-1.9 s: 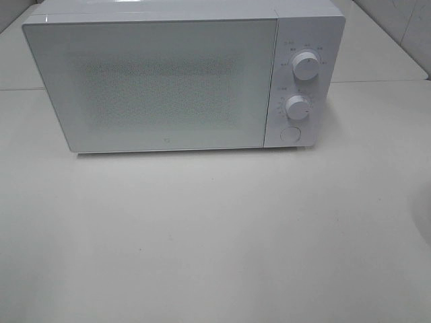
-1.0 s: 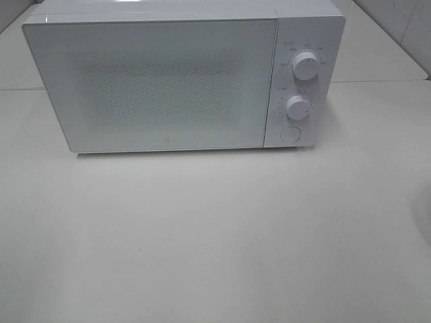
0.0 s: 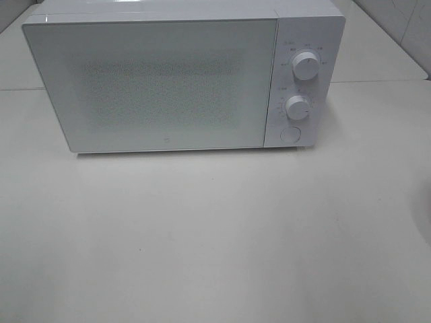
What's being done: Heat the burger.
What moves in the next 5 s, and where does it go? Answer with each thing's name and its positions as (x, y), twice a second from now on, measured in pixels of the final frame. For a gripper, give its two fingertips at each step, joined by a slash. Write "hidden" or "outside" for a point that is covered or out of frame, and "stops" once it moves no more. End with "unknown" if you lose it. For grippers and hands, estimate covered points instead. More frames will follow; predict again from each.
black robot gripper: outside outside outside (397, 102)/(384, 139) (384, 111)/(373, 136) (370, 119)/(363, 132) (342, 128)/(338, 136) (310, 137)/(308, 141) (296, 139)/(295, 143) (289, 137)/(288, 141) (288, 135)/(287, 139)

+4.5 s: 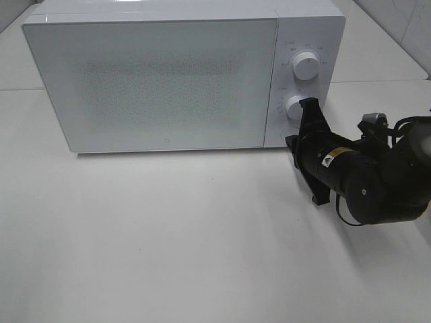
white microwave door: (158, 86) (158, 86) (158, 86) (158, 86) (158, 86) (145, 112) (118, 137) (94, 149) (92, 151) stops
black robot gripper: (289, 137)/(288, 141) (288, 135)/(287, 139) (286, 134)/(286, 138) (286, 133)/(285, 137) (286, 133)/(285, 137) (285, 132)/(284, 136) (285, 132)/(284, 136) (285, 132)/(284, 136) (286, 132)/(286, 136) (290, 134)/(289, 138) (298, 133)/(298, 144)

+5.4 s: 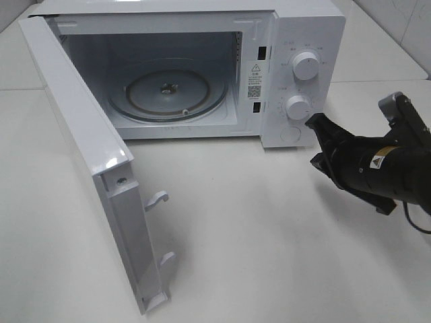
black robot gripper: (309, 122)/(314, 161) (316, 171)/(317, 211) (347, 189)/(347, 229) (403, 167)/(406, 210) (414, 180)/(413, 226) (408, 191)/(409, 235) (405, 193)/(412, 236) (405, 193)/(422, 234) (404, 193)/(429, 233) (397, 197)/(430, 235) (395, 195)/(430, 230)

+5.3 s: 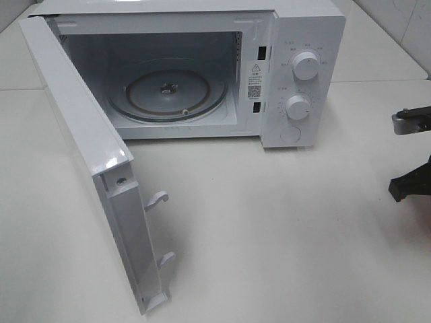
pink plate: hidden hidden (430, 213) (421, 215) (396, 200) (370, 192) (319, 168) (285, 169) (233, 151) (202, 141) (182, 129)
burger: hidden hidden hidden (405, 166) (384, 162) (350, 155) (292, 133) (258, 137) (210, 122) (183, 114) (166, 103)
black robot gripper: (395, 191)/(430, 225) (413, 206)/(430, 233) (427, 220)/(430, 241) (423, 224)/(429, 242) (420, 216)/(426, 233) (418, 205)/(424, 222) (381, 182)/(388, 198) (343, 179)/(350, 195) (286, 155)/(292, 169) (248, 141)/(253, 155) (222, 128)/(227, 140)

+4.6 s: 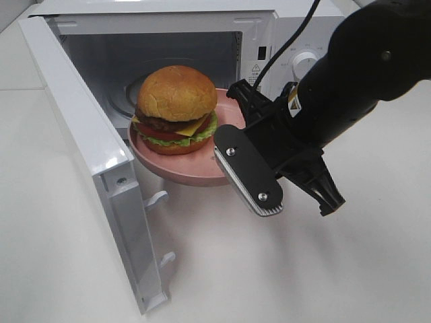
pink plate: (193, 136) (178, 126) (165, 122) (157, 117) (150, 110) (146, 103) (145, 94) (147, 90) (154, 90) (156, 89) (158, 88)
burger: (175, 110) (163, 100) (151, 97) (140, 94) (133, 87) (130, 82) (131, 73) (135, 69) (141, 70) (143, 69) (144, 68)
black robot gripper: (236, 136)/(241, 149) (217, 125)/(222, 137) (202, 119)/(207, 131) (191, 114)/(197, 126) (182, 106)/(187, 118) (177, 101)/(182, 111) (177, 93)/(182, 104) (178, 90)/(183, 100) (182, 91)/(186, 100) stops

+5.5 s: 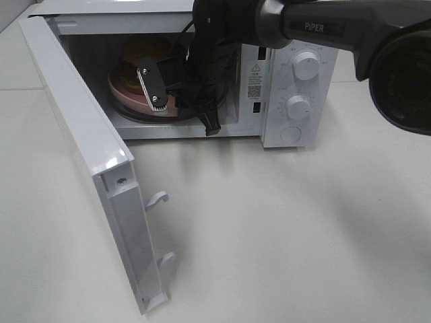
black robot gripper: (184, 90)/(188, 99) (184, 86)/(188, 103) (183, 83)/(188, 106) (184, 79)/(190, 112) (186, 78)/(194, 116) (194, 81)/(204, 122) (204, 84)/(218, 129) (215, 87)/(232, 136) (238, 95)/(257, 149) (269, 105)/(290, 166) (333, 135)/(350, 207)

